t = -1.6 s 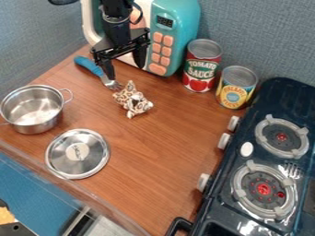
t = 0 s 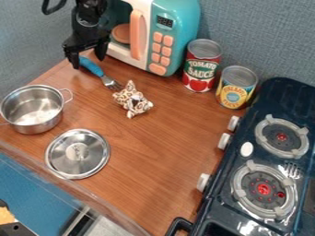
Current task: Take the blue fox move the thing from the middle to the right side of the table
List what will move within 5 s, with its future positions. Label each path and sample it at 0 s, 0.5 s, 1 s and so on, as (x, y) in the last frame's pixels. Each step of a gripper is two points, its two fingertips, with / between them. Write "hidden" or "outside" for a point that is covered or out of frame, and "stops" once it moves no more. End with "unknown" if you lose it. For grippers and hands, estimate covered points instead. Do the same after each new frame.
blue-handled fork: (98, 73) (100, 74) (96, 69) (95, 53) (104, 57) (112, 67) (117, 75) (127, 92) (139, 111) (149, 126) (144, 118)
leopard plush toy: (132, 100) (132, 100) (132, 100) (132, 100) (132, 100) (133, 100) (136, 104) (146, 119) (156, 133) (161, 137) (161, 137)
black robot gripper: (76, 68)/(101, 60) (82, 70)/(96, 65) (79, 64)/(92, 60) (78, 47)/(92, 42) (87, 48)/(101, 43) (96, 55)/(110, 51) (102, 64)/(116, 59) (113, 80)/(127, 76) (126, 96)/(141, 92) (137, 107)/(152, 103) (131, 100)/(147, 97)

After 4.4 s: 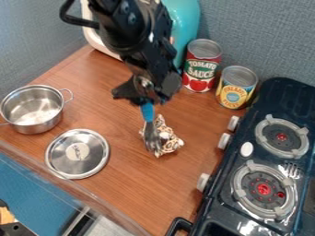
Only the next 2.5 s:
blue-handled fork: (149, 124) (147, 124) (143, 105) (151, 107) (153, 120) (160, 128)
leopard plush toy: (161, 137) (161, 137) (164, 137) (172, 140) (176, 149) (184, 158)
black robot gripper: (136, 105)/(152, 102) (134, 106)/(150, 102) (128, 90)/(144, 86) (135, 92)/(151, 89) (137, 105)/(153, 102) (145, 111)/(160, 108)

